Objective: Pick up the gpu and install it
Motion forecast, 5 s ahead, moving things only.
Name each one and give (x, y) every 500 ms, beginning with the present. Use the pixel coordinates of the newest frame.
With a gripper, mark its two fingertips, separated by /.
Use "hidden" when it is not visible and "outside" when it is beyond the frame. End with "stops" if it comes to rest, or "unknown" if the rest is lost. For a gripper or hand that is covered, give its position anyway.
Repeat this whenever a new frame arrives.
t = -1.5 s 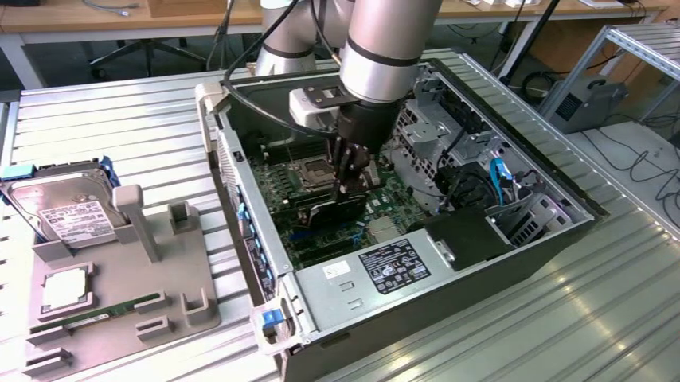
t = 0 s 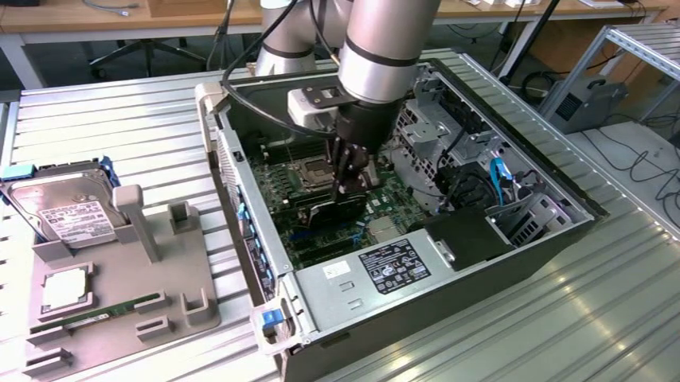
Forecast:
robot gripper: (337, 203)/(336, 198) (321, 206)/(320, 202) (310, 210)/(309, 206) (303, 213)/(302, 209) (302, 216)/(301, 212) (304, 211)/(303, 207) (307, 205)/(306, 201) (317, 199)/(316, 195) (323, 196)/(322, 192) (326, 193)/(325, 189) (327, 189)/(326, 185)

